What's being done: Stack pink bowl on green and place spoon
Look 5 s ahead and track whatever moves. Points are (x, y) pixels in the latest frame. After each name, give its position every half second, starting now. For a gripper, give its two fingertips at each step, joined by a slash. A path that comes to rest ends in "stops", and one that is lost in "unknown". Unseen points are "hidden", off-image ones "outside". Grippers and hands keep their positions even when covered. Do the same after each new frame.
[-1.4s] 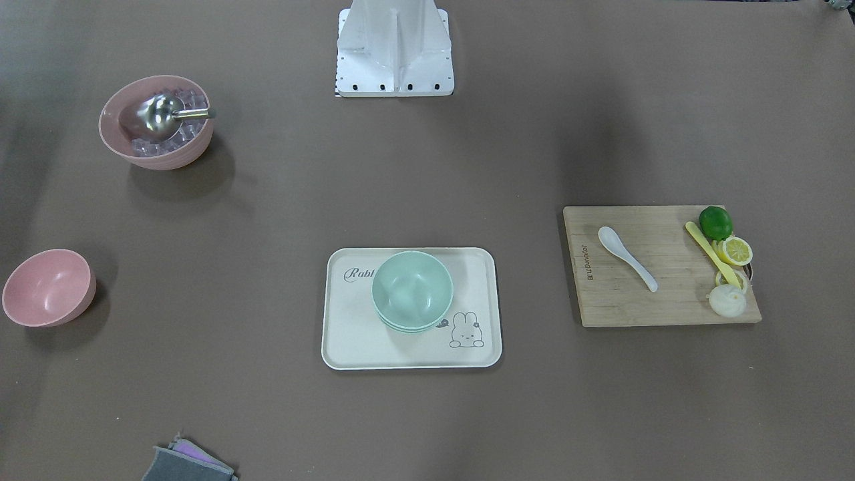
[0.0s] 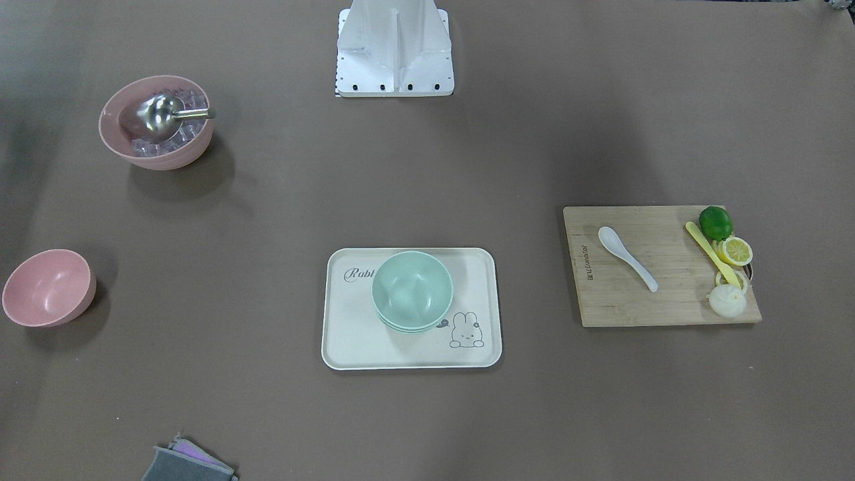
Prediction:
empty pink bowl: (49, 287) (49, 287) (49, 287) (50, 286) (52, 284) (54, 281) (106, 284) (185, 290) (264, 295) (327, 295) (375, 290)
robot's right gripper: outside outside outside (1, 272)/outside (18, 282)/outside (21, 284)/(6, 286) (22, 287)/(19, 288) (94, 311)/(91, 312) (236, 312)/(233, 313) (352, 291)/(349, 291) (383, 287)/(380, 287)

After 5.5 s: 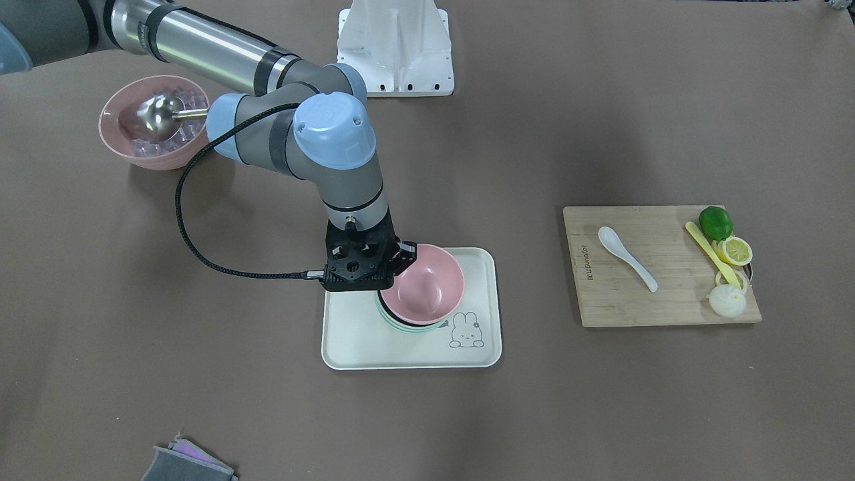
empty pink bowl: (422, 285) (420, 285) (418, 286) (410, 288) (396, 294) stops
green bowl: (413, 291) (413, 291) (414, 291) (408, 294) (396, 299) stops
robot's left gripper: outside outside outside outside outside/(842, 218) (833, 232)/(784, 232) (740, 248)/(698, 259) (675, 250)/(638, 267) (659, 254)/(624, 271) (645, 261)/(627, 271) (641, 264)/(629, 270)
robot's right gripper: (383, 290)/(380, 290) (378, 292)/(375, 292) (377, 292)/(374, 292) (380, 299)/(350, 299) (303, 317)/(245, 320) (217, 327)/(151, 337) (55, 316)/outside outside outside outside outside

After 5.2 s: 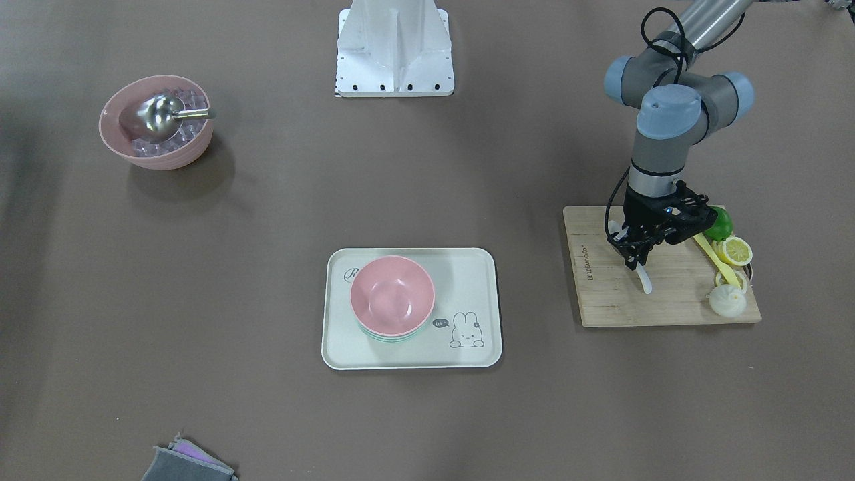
white spoon: (629, 255) (609, 259) (556, 267) (481, 279) (436, 287) (411, 292) (408, 306) stops
robot's left gripper: (640, 264)/(629, 269) (625, 268)/(619, 271) (576, 278)/(569, 281) (497, 286)/(489, 290) (441, 298)/(433, 303) (419, 301)/(411, 305) (419, 299)/(404, 307) (435, 278)/(382, 296) (549, 263)/(492, 267) (725, 247)/(663, 240) outside/(834, 189)

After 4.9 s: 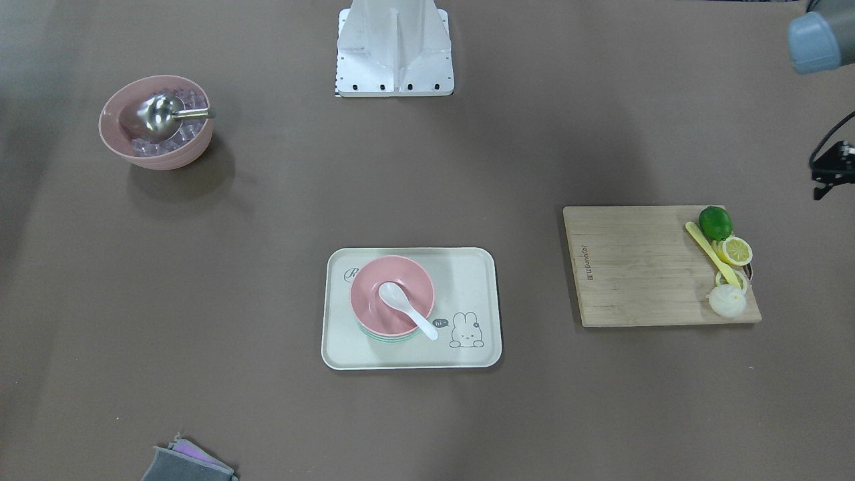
robot's left gripper: outside/(817, 198) outside outside outside outside outside stops

